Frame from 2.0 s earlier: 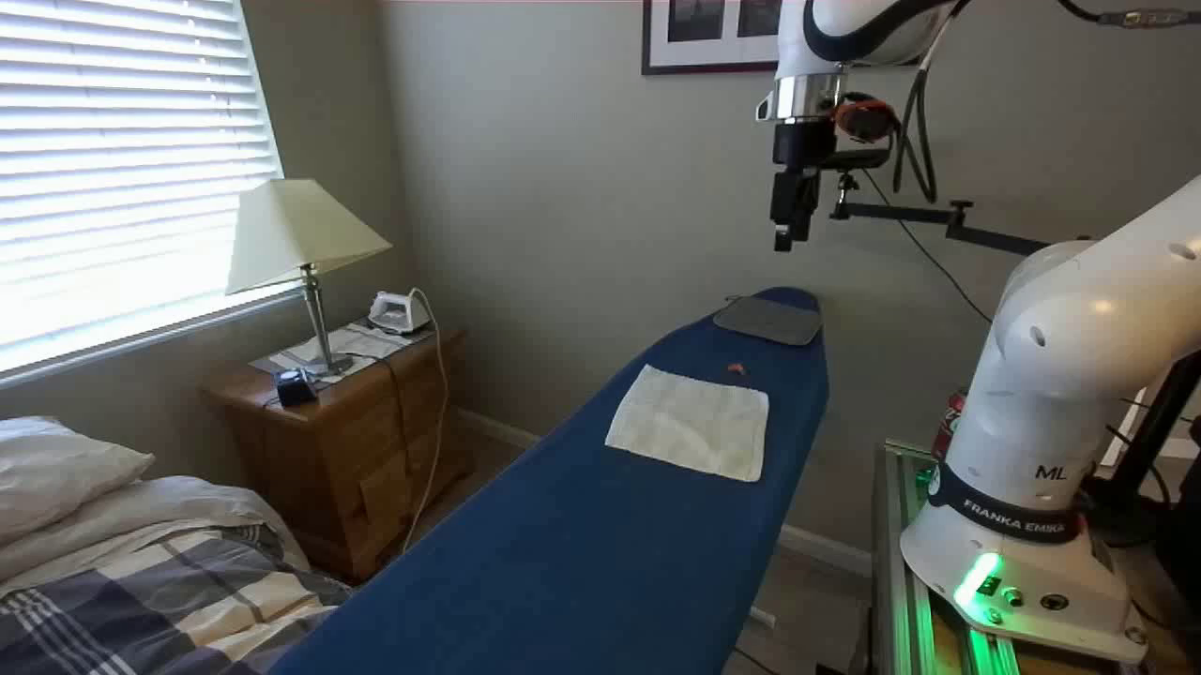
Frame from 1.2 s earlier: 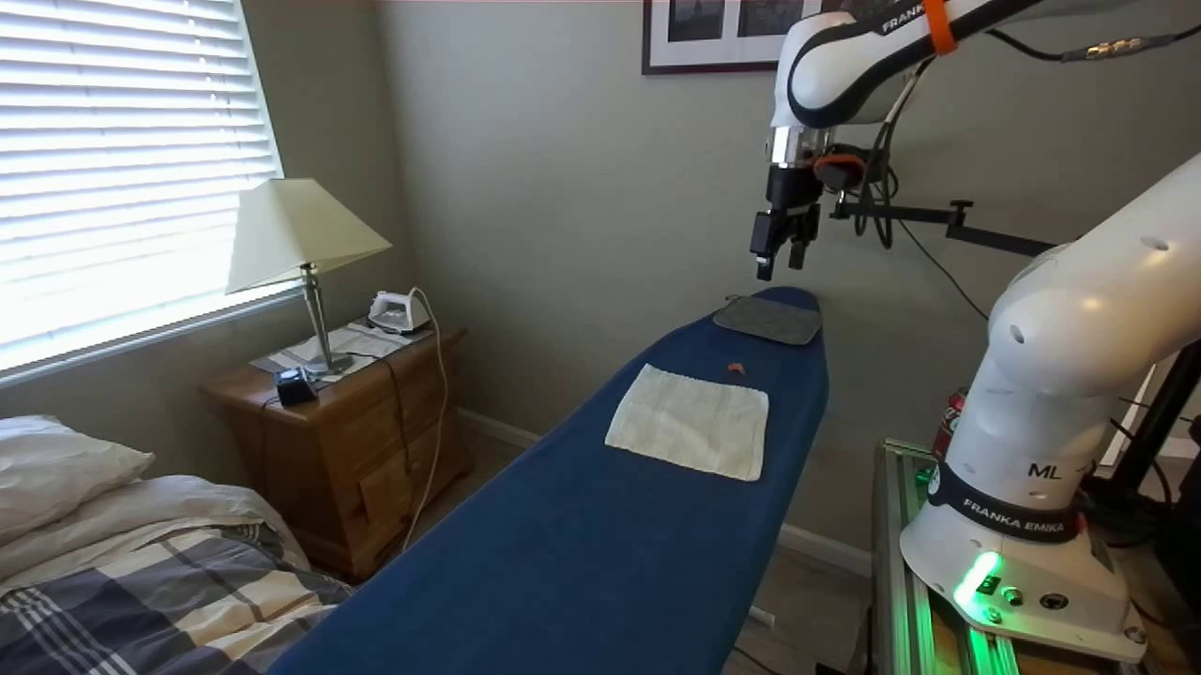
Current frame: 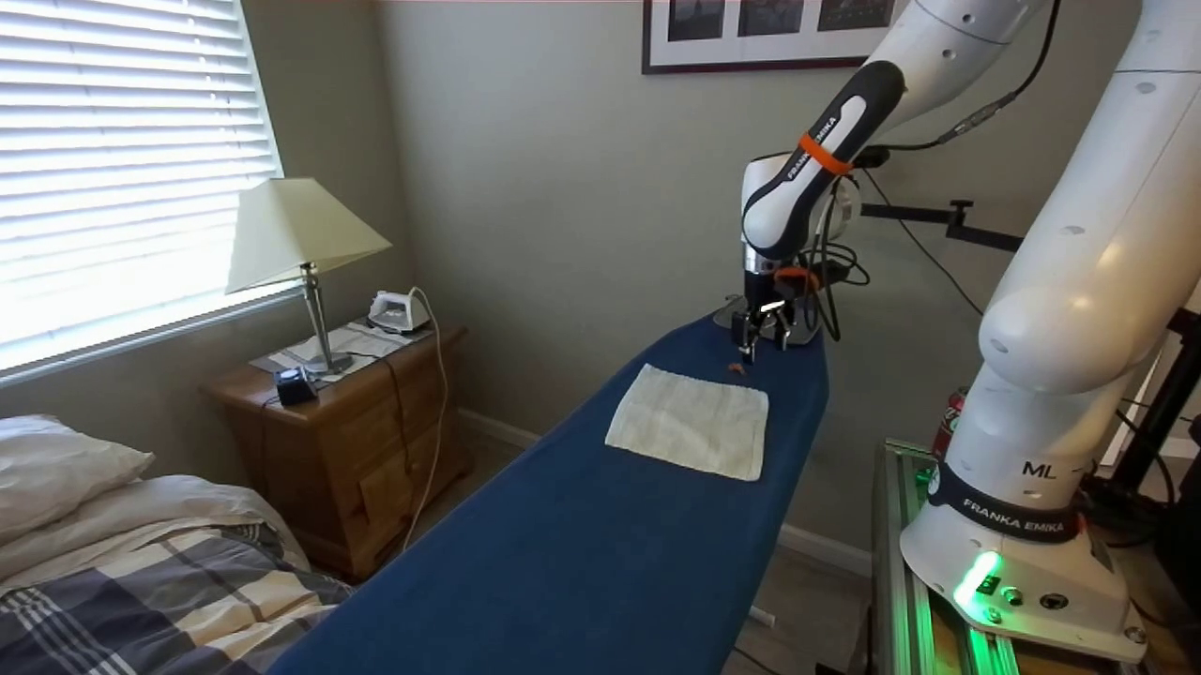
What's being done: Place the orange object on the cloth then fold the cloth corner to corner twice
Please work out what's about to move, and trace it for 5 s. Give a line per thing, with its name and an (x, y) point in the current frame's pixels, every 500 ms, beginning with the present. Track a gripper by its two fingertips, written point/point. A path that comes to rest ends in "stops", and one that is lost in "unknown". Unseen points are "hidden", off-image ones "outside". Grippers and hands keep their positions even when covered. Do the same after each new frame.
small orange object: (736, 369) (736, 369) (736, 369) (736, 369) (735, 368) (733, 365) (719, 362) (699, 364) (687, 379) (687, 398) (691, 401)
gripper: (779, 349)/(750, 363) (764, 357)/(738, 369) (752, 365)/(730, 374) (743, 370)/(735, 374) (741, 370)/(735, 373) (733, 367)/(730, 369) (718, 364)/(715, 366) (698, 364)/(695, 366) (688, 382)/(686, 384) (689, 402)/(687, 405) (691, 405)/(687, 411)

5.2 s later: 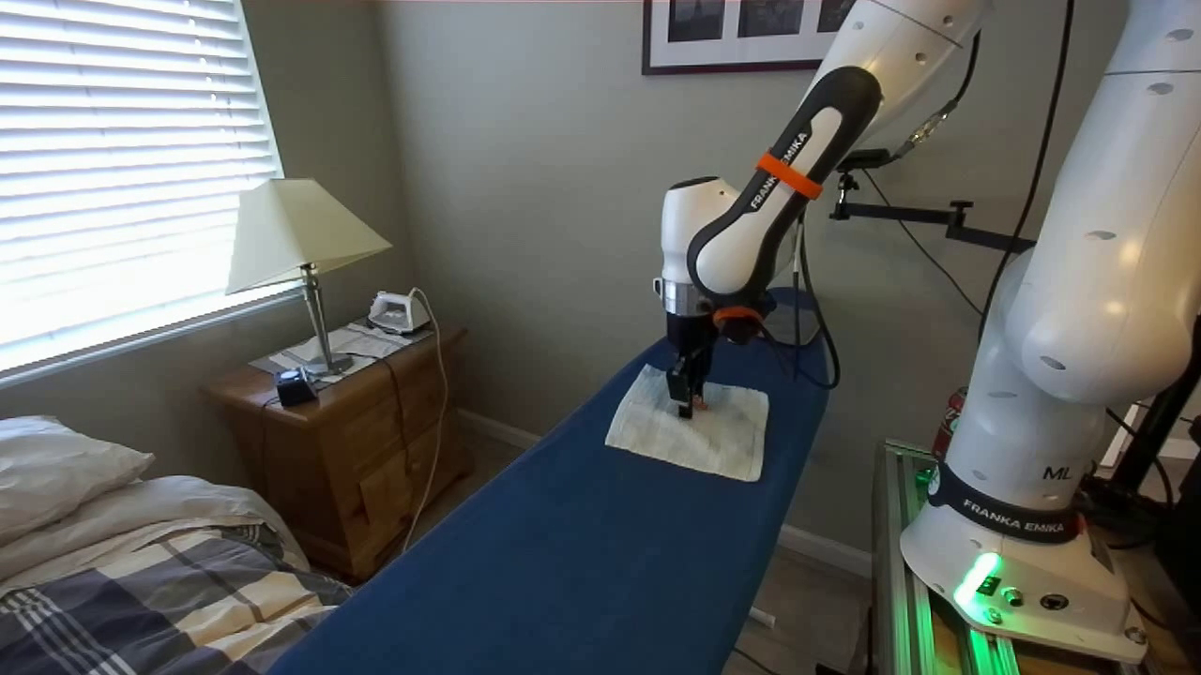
gripper: (695, 402)/(686, 415) (698, 394)/(680, 419) (686, 405)/(669, 432) (687, 410)/(671, 437) (695, 413)/(678, 440) (679, 399)/(664, 429) (675, 386)/(657, 414) (689, 335)/(662, 352) (680, 333)/(650, 347) (673, 341)/(643, 355) (663, 355)/(640, 367)

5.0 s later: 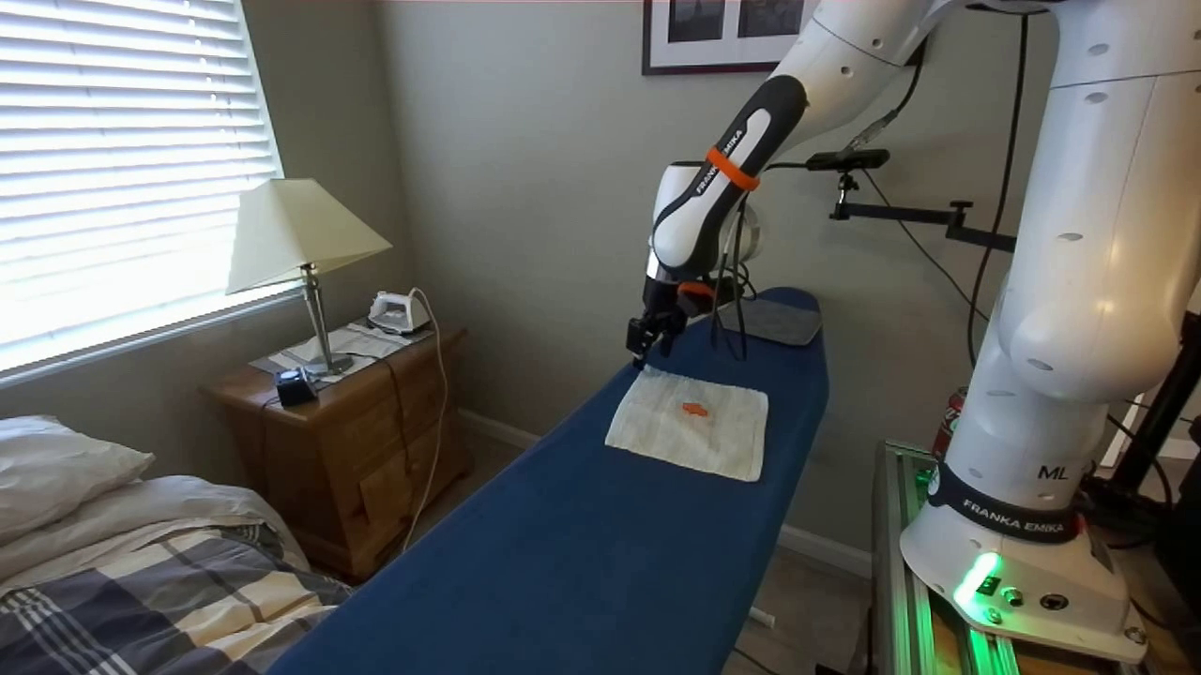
gripper: (663, 355)/(640, 367) (657, 361)/(640, 370) (649, 367)/(647, 368) (647, 364)/(646, 365) (662, 362)/(661, 363) (686, 373)/(686, 374) (698, 384)/(698, 384) (712, 393)/(711, 394) (723, 402)/(722, 403) (738, 412)/(737, 412) (745, 416)/(745, 417)

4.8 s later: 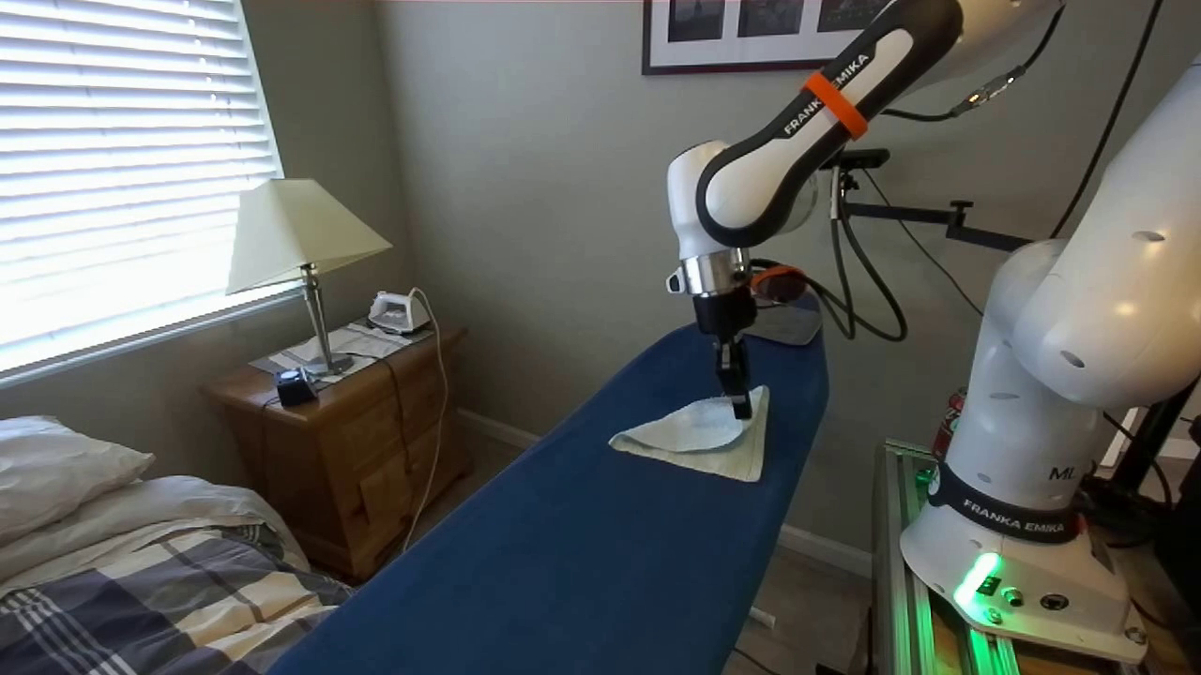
gripper: (744, 415)/(744, 415) (747, 413)/(744, 421) (741, 398)/(735, 418) (709, 382)/(705, 405) (708, 383)/(705, 406) (673, 389)/(675, 416) (644, 397)/(651, 426) (626, 414)/(636, 443) (618, 430)/(624, 445) (619, 437)/(620, 437) (598, 415)/(598, 416)

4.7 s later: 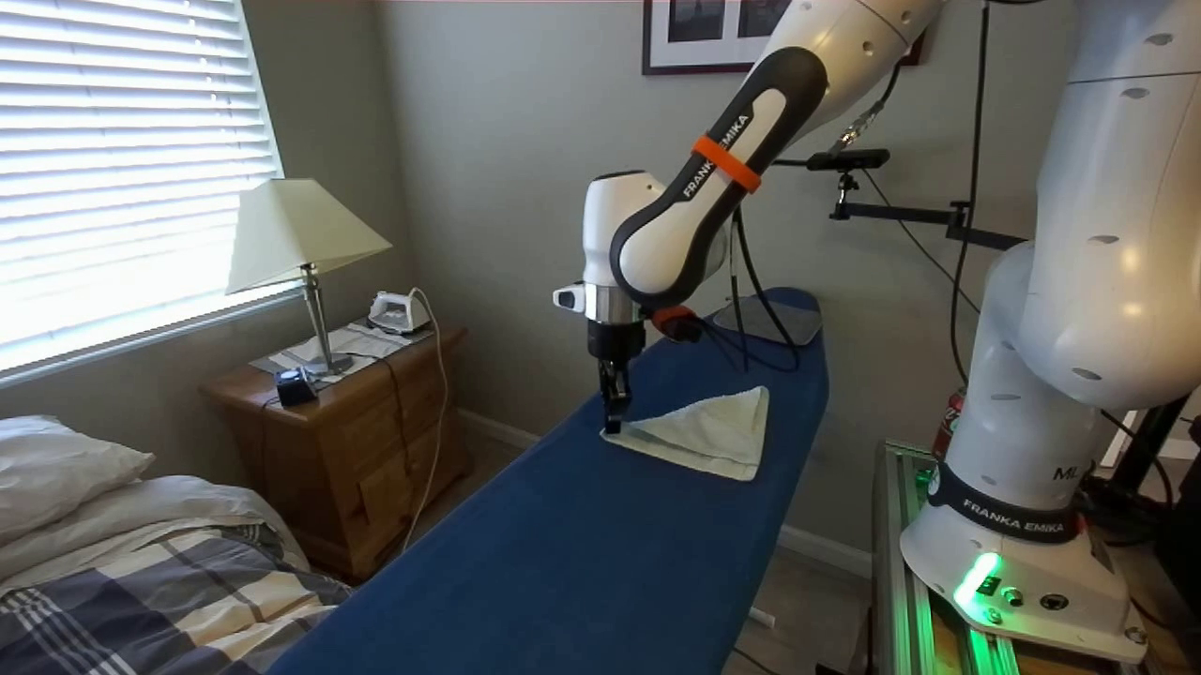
white cloth: (700, 435) (686, 431) (688, 431) (692, 431) (702, 430) (707, 428) (711, 425) (715, 424) stops
gripper: (613, 430)/(613, 431) (589, 406)/(589, 407) (596, 401)/(596, 401) (625, 391)/(625, 391) (661, 383)/(662, 383) (688, 376)/(688, 376) (697, 372)/(697, 372) (721, 375)/(722, 376) (734, 372)/(734, 373) (740, 377)/(740, 378) (748, 378)/(749, 380)

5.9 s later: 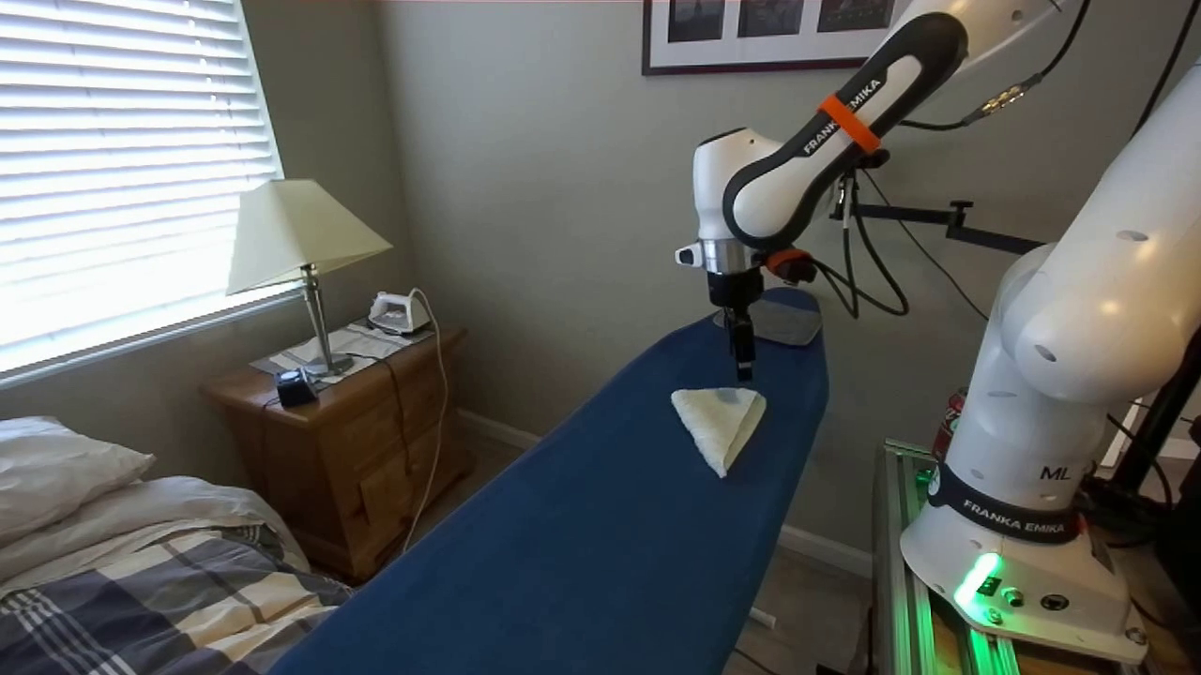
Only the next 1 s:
gripper: (738, 353)/(744, 378) (723, 325)/(727, 352) (710, 303)/(705, 328)

